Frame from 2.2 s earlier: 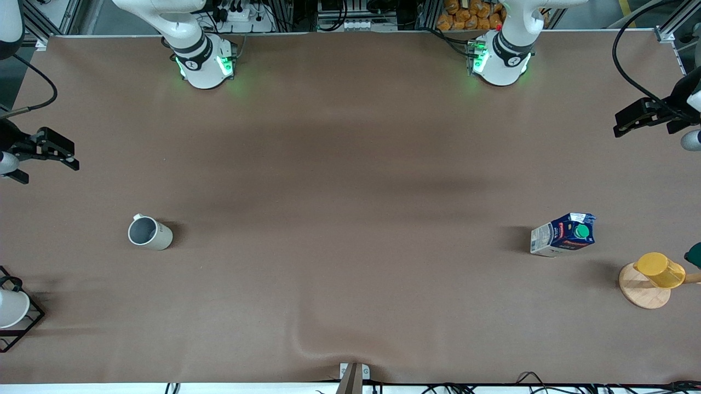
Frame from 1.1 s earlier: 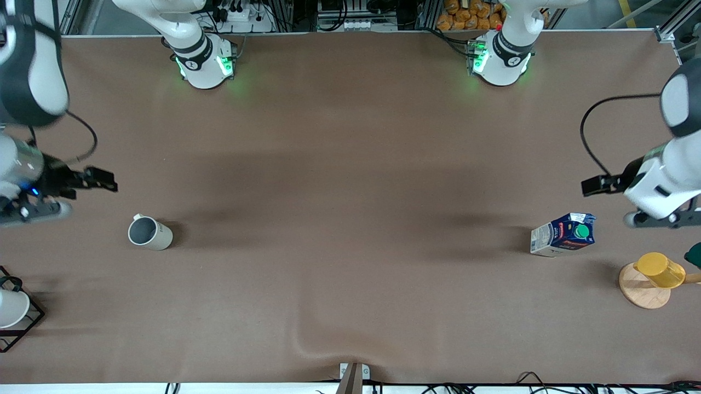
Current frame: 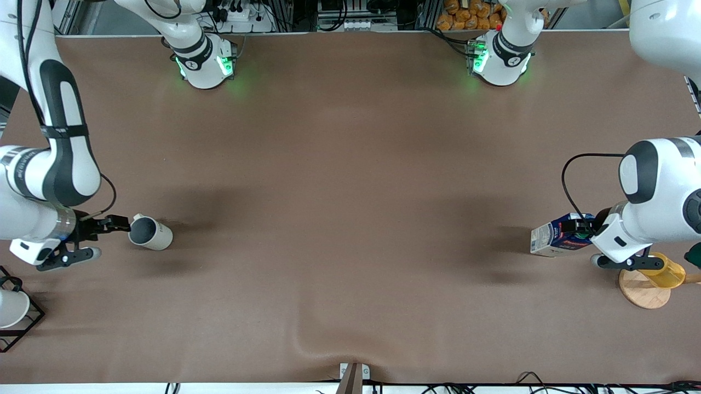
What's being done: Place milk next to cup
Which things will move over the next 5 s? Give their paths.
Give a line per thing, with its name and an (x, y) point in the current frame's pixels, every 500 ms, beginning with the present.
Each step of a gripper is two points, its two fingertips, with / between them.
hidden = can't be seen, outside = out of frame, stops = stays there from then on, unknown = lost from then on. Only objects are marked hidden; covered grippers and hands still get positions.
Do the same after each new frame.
grey mug: (150, 232) (150, 232) (152, 232) (168, 226) (199, 223) (268, 215) (319, 216) (352, 220) (358, 218) stops
blue and white milk carton: (562, 234) (562, 234) (563, 235) (564, 237) (566, 236) (570, 231) (564, 228) (556, 226) (551, 225) (522, 217) (486, 206)
robot's left gripper: (566, 229)/(602, 230) (566, 230)/(593, 231) (568, 231)/(586, 231) (572, 232)/(587, 233) (575, 230)/(591, 231) (581, 225)/(597, 225) (576, 221)/(593, 222) (568, 219)/(584, 221) (561, 218)/(577, 219) (536, 209)/(552, 211) (492, 197)/(508, 198)
robot's right gripper: (96, 237)/(127, 228) (116, 241)/(141, 234) (130, 239)/(137, 237) (146, 230)/(147, 229) (176, 226)/(178, 226) (255, 210)/(256, 210) (308, 210)/(310, 210) (342, 211)/(343, 212) (346, 209)/(347, 210) (342, 205)/(356, 211) (333, 203)/(359, 216)

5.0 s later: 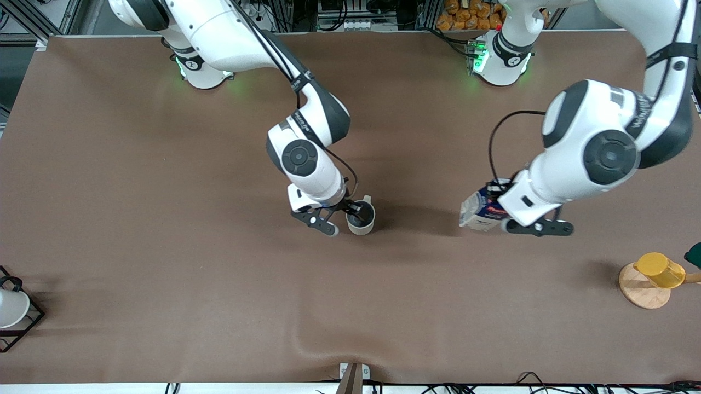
blue and white milk carton: (486, 206) hidden hidden hidden hidden (366, 178) stops
robot's left gripper: (494, 198)/(509, 198) (459, 183)/(474, 184) (394, 157)/(408, 156) (366, 156)/(379, 154) (364, 169)/(377, 167) (361, 170)/(375, 169) (358, 173)/(373, 171) (345, 173)/(378, 170) (401, 163)/(441, 155) (540, 195)/(579, 184) (573, 174)/(617, 166)
robot's right gripper: (334, 203)/(360, 216) (260, 210)/(290, 223) (188, 212)/(221, 219) (118, 214)/(151, 213) (51, 204)/(87, 196) (28, 175)/(70, 166) (41, 158)/(83, 154) stops

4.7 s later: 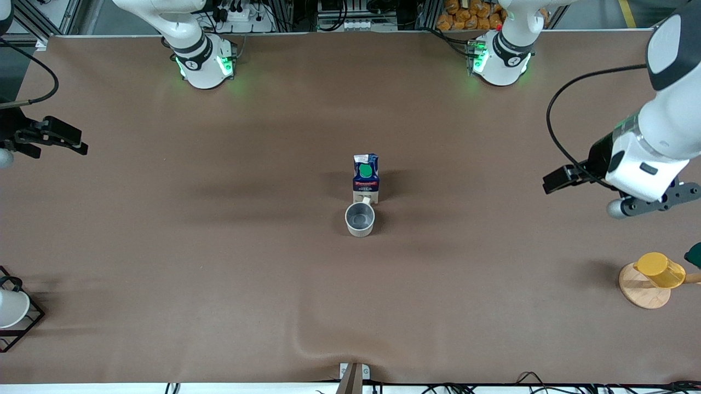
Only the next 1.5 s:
robot's left gripper: (547, 189)/(588, 178) (596, 165)/(641, 158) (614, 140)/(662, 135) (611, 139)/(659, 134)

